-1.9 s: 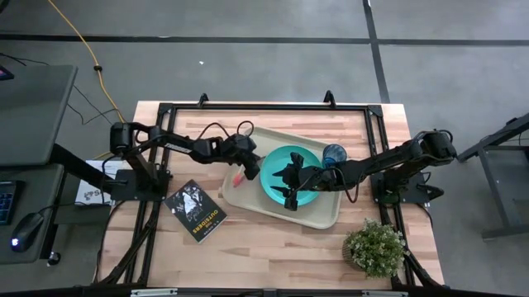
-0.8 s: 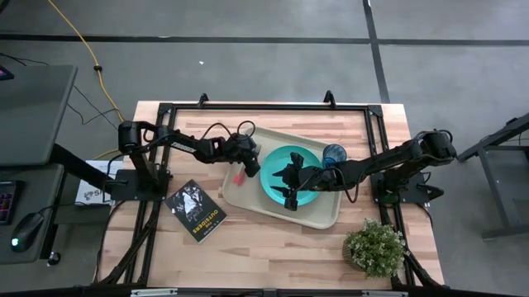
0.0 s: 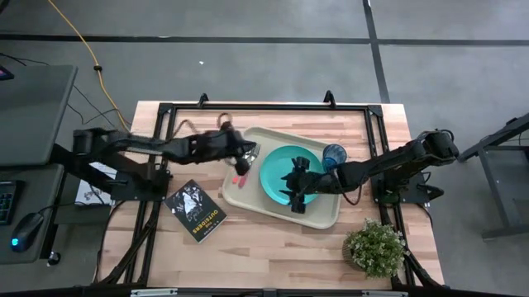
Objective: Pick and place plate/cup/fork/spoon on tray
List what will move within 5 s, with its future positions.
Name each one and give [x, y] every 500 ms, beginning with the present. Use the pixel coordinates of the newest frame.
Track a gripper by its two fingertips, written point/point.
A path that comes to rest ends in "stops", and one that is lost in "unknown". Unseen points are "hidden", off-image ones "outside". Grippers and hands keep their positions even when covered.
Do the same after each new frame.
robot's left gripper: [257, 145]/[257, 145] [233, 156]/[233, 156] [227, 169]/[227, 169] [228, 167]/[228, 167] [228, 167]/[228, 167] [228, 166]/[228, 166] [202, 160]/[202, 160] [208, 172]/[208, 172] stops
robot's right gripper: [279, 190]/[280, 179] [297, 183]/[301, 173] [299, 179]/[300, 168] [299, 179]/[300, 168] [299, 179]/[300, 168] [299, 179]/[300, 169] [299, 180]/[300, 170] [299, 181]/[300, 170] [305, 176]/[306, 169] [328, 163]/[328, 163] [333, 164]/[333, 164]

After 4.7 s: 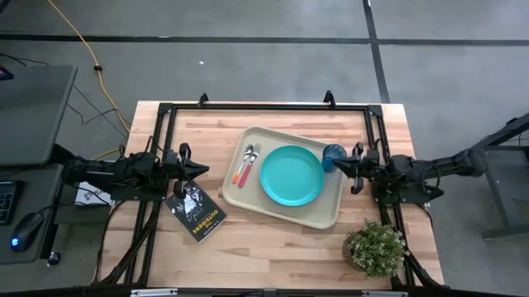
robot's right gripper: [332, 160]/[332, 160] [332, 166]/[332, 166] [332, 168]/[332, 168] [328, 172]/[328, 172] [328, 172]/[328, 172] [334, 162]/[334, 162] stops

